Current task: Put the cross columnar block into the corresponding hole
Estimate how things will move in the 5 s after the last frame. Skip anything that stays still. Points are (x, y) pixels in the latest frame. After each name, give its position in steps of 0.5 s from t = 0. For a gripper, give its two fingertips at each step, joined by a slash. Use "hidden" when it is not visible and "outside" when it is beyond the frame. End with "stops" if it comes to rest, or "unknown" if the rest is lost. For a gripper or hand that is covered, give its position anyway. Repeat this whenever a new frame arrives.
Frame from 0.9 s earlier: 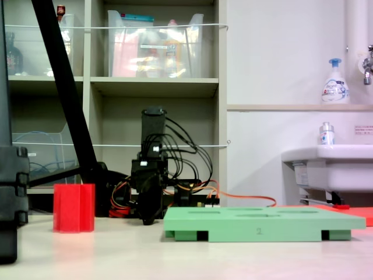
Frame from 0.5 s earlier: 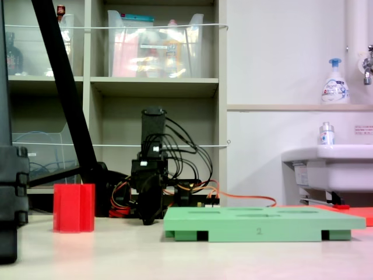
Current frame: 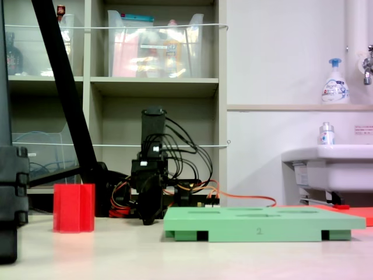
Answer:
red cross-shaped block: (74, 208) (74, 208) (74, 208) (74, 208) (74, 208) (71, 208) (70, 207) (77, 198) (112, 170) (177, 168) (242, 166)
gripper: (154, 249)/(155, 230) (134, 235)/(147, 222) (126, 178)/(141, 164) (111, 163)/(116, 156) (108, 176)/(112, 180) (103, 190)/(101, 196) (102, 200)/(101, 206) (107, 193)/(106, 197) (125, 162)/(141, 158) (160, 166)/(197, 161) (211, 171)/(255, 161)

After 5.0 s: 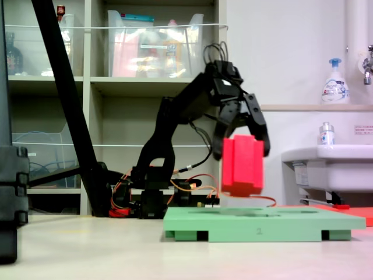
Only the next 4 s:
red cross-shaped block: (242, 166) (253, 180) (258, 191) (260, 198) (259, 207) (259, 212) stops
gripper: (211, 171)/(255, 161) (223, 185)/(267, 176) (225, 193)/(269, 183) (226, 201)/(271, 192) (230, 207)/(275, 197) (208, 183)/(277, 164) (197, 90)/(217, 47) (150, 172)/(153, 137) (152, 249)/(153, 229)

